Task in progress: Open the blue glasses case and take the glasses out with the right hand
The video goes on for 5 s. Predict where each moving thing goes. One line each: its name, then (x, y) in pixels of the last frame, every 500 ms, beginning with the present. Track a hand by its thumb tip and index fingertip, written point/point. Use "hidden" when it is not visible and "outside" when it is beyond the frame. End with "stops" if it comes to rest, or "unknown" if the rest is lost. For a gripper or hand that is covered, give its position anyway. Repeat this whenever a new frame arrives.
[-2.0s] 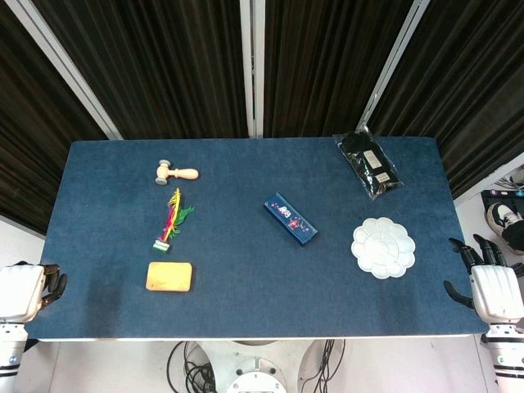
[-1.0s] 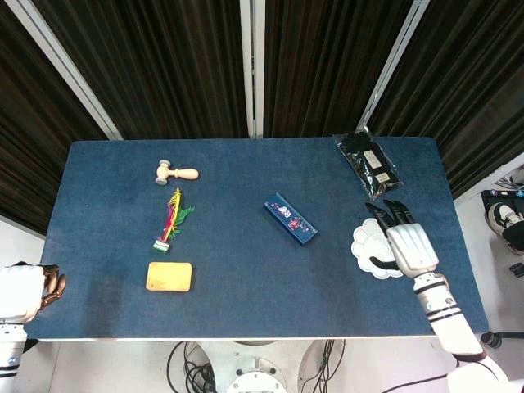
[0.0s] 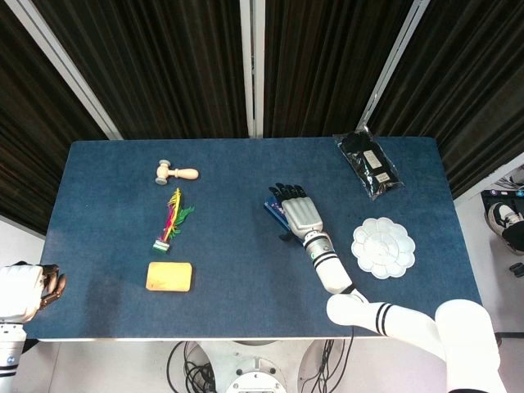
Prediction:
blue glasses case: (291, 219) (292, 219) (292, 219) (292, 222) (292, 228) (292, 230) (294, 232) (297, 235) (300, 237) (300, 235) (298, 232)
right robot hand: (280, 237)/(270, 188) (318, 241)/(307, 193) (303, 241)/(289, 200) (295, 241)/(278, 203) (298, 242)/(281, 205) (300, 242)/(282, 208) (301, 242)/(285, 214) (305, 244)/(290, 221) (309, 244)/(293, 223) (306, 241)/(292, 220) (304, 230)/(287, 203)

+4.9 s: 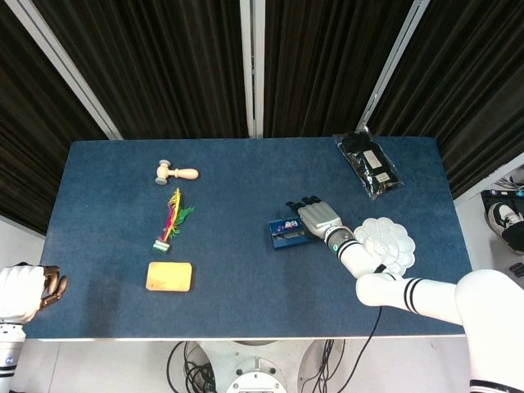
blue glasses case: (298, 232) (298, 232) (298, 232) (298, 226) (297, 222) (296, 221) (305, 220) (308, 219) (309, 219) (298, 223) (288, 228)
thin-framed glasses: (301, 232) (301, 232) (301, 232) (301, 232) (301, 232) (301, 232) (313, 228) (317, 225) (318, 225) (309, 227) (300, 231)
right robot hand: (304, 230)/(287, 204) (306, 231)/(289, 202) (304, 232)/(286, 200) (301, 212)/(288, 179) (286, 232)/(268, 201) (272, 251)/(249, 224) (292, 258)/(269, 232) (338, 239)/(320, 210) (359, 226)/(346, 199) (336, 216)/(323, 190) (295, 221)/(276, 199)

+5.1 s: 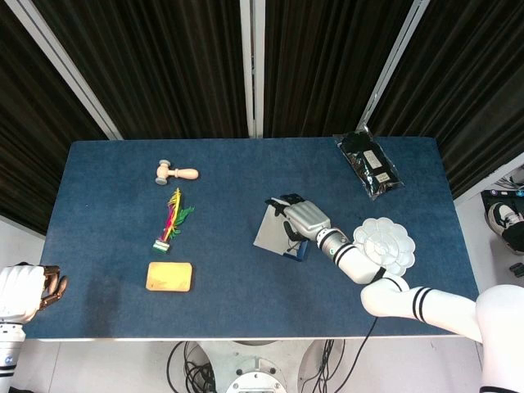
blue glasses case: (286, 229) (286, 229) (287, 232) (296, 239) (304, 245) (302, 248) (302, 252) stops
thin-framed glasses: (298, 232) (298, 232) (299, 232) (305, 231) (308, 232) (301, 235) (297, 240) stops
right robot hand: (286, 223)/(266, 201) (283, 260)/(259, 219) (296, 276)/(272, 234) (323, 272)/(301, 230) (324, 253)/(306, 213) (302, 239)/(286, 206) (295, 236)/(277, 201) (298, 238)/(282, 209) (299, 236)/(288, 219) (299, 235)/(290, 222) (298, 234)/(291, 223)

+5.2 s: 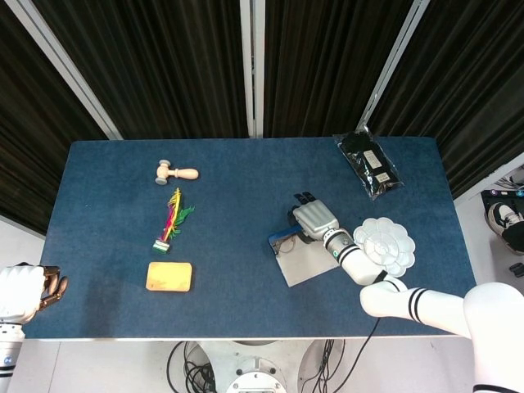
blue glasses case: (304, 253) (297, 233) (290, 222) stops
thin-framed glasses: (296, 242) (289, 223) (286, 215) (290, 241) (292, 247) (292, 247) (292, 247) (291, 248) (287, 251) (270, 262) (251, 273)
right robot hand: (298, 234)/(291, 223) (292, 215)/(286, 205) (289, 205)/(283, 194) (289, 203)/(284, 194) (287, 221)/(276, 201) (288, 237)/(278, 220) (289, 243)/(283, 234) (290, 246)/(285, 239) (288, 249)/(283, 243) (273, 258)/(265, 250) (255, 267)/(232, 246)

